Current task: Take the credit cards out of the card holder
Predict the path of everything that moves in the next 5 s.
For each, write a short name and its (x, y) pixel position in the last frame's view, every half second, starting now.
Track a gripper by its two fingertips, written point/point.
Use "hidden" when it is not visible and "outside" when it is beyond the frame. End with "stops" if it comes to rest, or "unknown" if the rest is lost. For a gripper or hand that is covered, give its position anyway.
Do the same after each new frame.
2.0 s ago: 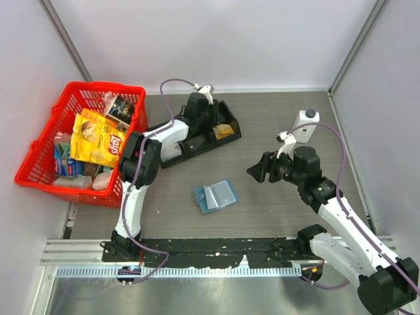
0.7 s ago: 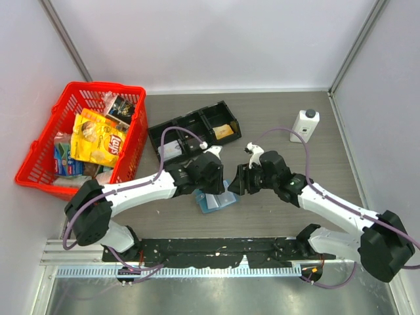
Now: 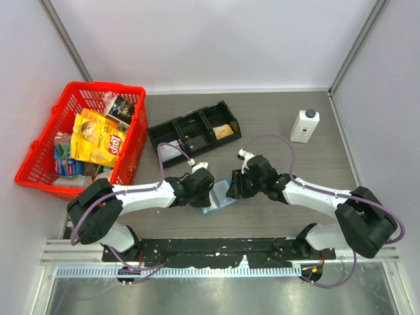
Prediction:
robot's left gripper: (208, 204)/(210, 204) (210, 203)/(211, 203) (211, 203)/(212, 203) (211, 203)/(212, 203) (206, 205)/(207, 205) (208, 205)/(209, 205) (208, 205)/(209, 205) (192, 195)/(195, 195) (194, 190)/(197, 189) (207, 182)/(210, 181) (216, 188)/(221, 187)
robot's right gripper: (227, 195)/(234, 193) (225, 196)/(231, 194) (225, 197)/(228, 196) (225, 197)/(230, 196) (226, 197)/(230, 196) (224, 200)/(228, 199) (215, 199)/(220, 198) (204, 207)/(211, 204) (201, 205)/(208, 201) (210, 190)/(216, 187) (226, 188)/(230, 188)

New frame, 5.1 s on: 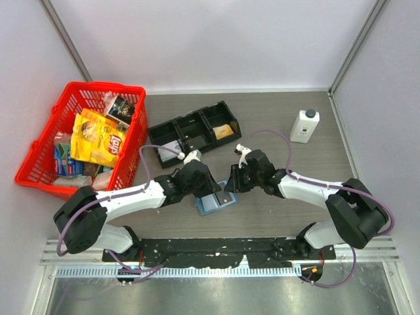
black credit card: (222, 195) (222, 195) (221, 195) (221, 195) (219, 195) (217, 196) (217, 196) (217, 197) stops
robot's left gripper: (215, 190)/(220, 188) (211, 196)/(215, 194) (213, 195)/(216, 193) (215, 194)/(215, 193) (216, 193)/(216, 193) (211, 195)/(211, 195) stops
robot's right gripper: (225, 189)/(229, 188) (225, 192)/(227, 192) (224, 193)/(226, 193) (224, 193)/(226, 193) (224, 193)/(226, 193) (223, 193)/(225, 193) (224, 194)/(226, 194) (220, 192)/(221, 192) stops

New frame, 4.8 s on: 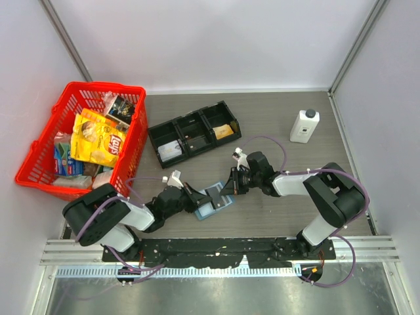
black credit card: (215, 198) (212, 199) (210, 200) (207, 200) (203, 190) (208, 186) (213, 189) (217, 191) (210, 161) (203, 140) (198, 138)
robot's left gripper: (211, 198)/(211, 198) (207, 199)/(207, 199) (206, 201)/(208, 199) (206, 198)/(206, 198) (200, 191)/(200, 191) (206, 185)/(206, 185) (214, 192)/(214, 192) (215, 191)/(216, 191) (184, 163)/(203, 176) (169, 162)/(191, 171) (170, 171)/(192, 178)
robot's right gripper: (222, 193)/(222, 193) (222, 193)/(222, 193) (221, 193)/(221, 193) (221, 193)/(221, 193) (223, 191)/(226, 191) (223, 178)/(229, 171) (227, 186)/(229, 179) (225, 187)/(225, 187) (219, 169)/(219, 169) (206, 135)/(206, 135) (197, 135)/(201, 135)

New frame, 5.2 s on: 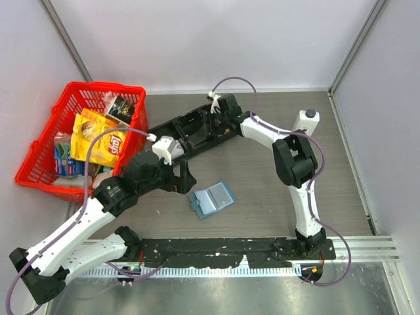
robot's left gripper: (176, 175)/(196, 180) (195, 180)/(208, 181) (207, 194)/(214, 194) (206, 205)/(210, 205) (209, 203)/(211, 203) (210, 202)/(213, 202) (212, 202)/(214, 202) (213, 202)/(215, 202) (207, 202)/(210, 202) (200, 203)/(203, 203) (201, 203)/(202, 203)
robot's right gripper: (199, 135)/(206, 134) (218, 142)/(226, 140) (232, 181)/(239, 181) (229, 191)/(234, 191) (225, 198)/(231, 197) (224, 198)/(228, 197) (226, 198)/(230, 198) (224, 192)/(226, 191) (227, 194)/(231, 193) (226, 197)/(230, 196) (224, 195)/(230, 193)

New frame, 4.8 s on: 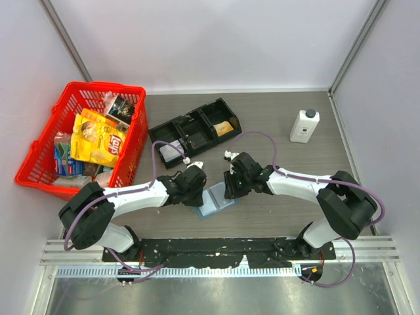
robot's left gripper: (201, 203)/(202, 203) (202, 203)/(203, 204) (202, 204)/(203, 204) (203, 204)/(204, 204) (204, 204)/(205, 204) (204, 204)/(205, 204) (204, 205)/(205, 205) (204, 205)/(205, 205) (203, 205)/(204, 205) (196, 203)/(198, 203) (192, 193)/(200, 192)
robot's right gripper: (225, 197)/(230, 195) (222, 194)/(229, 191) (222, 196)/(228, 193) (222, 197)/(228, 195) (220, 198)/(225, 196) (215, 199)/(222, 196) (210, 198)/(216, 196) (213, 195)/(217, 194) (210, 197)/(212, 197) stops

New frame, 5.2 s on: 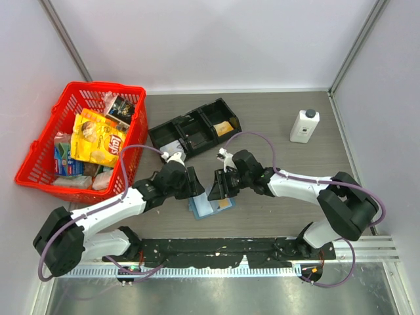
robot's left gripper: (194, 192)/(204, 189) (203, 189)/(213, 186) (207, 189)/(210, 188) (206, 189)/(214, 186) (208, 190)/(213, 189) (208, 190)/(211, 190) (208, 190)/(211, 189) (208, 190)/(211, 189) (208, 190)/(211, 189) (205, 190)/(211, 188) (199, 196)/(206, 194)
robot's right gripper: (208, 199)/(214, 197) (207, 198)/(213, 196) (209, 199)/(214, 197) (208, 197)/(214, 196) (210, 197)/(216, 196) (216, 196)/(219, 195) (216, 196)/(220, 195) (212, 196)/(216, 195) (212, 199)/(215, 198) (214, 198)/(214, 198) (217, 199)/(217, 199)

